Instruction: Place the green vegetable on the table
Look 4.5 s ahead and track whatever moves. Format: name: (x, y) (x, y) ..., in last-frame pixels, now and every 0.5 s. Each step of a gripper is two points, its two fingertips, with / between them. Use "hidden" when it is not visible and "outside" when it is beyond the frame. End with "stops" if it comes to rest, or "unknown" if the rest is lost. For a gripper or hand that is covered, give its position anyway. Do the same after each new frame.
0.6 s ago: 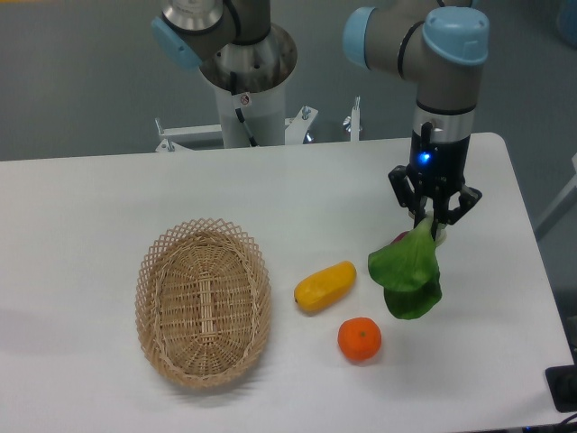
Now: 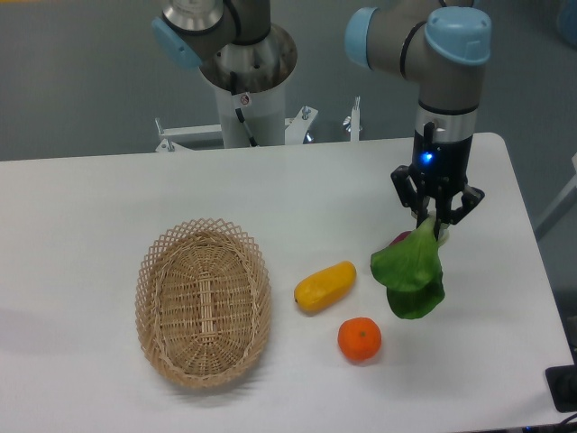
green bok choy: (412, 272) (418, 287) (424, 303) (425, 314) (421, 318) (423, 323) (430, 327) stops
gripper: (438, 238)/(420, 231) (435, 244)/(418, 236) (452, 269)/(437, 261) (458, 291)/(444, 281) (452, 291)/(437, 281) (455, 293)/(433, 278) (470, 291)/(428, 264) (502, 260)/(452, 239) (526, 213)/(475, 191) (543, 178)/(498, 151)

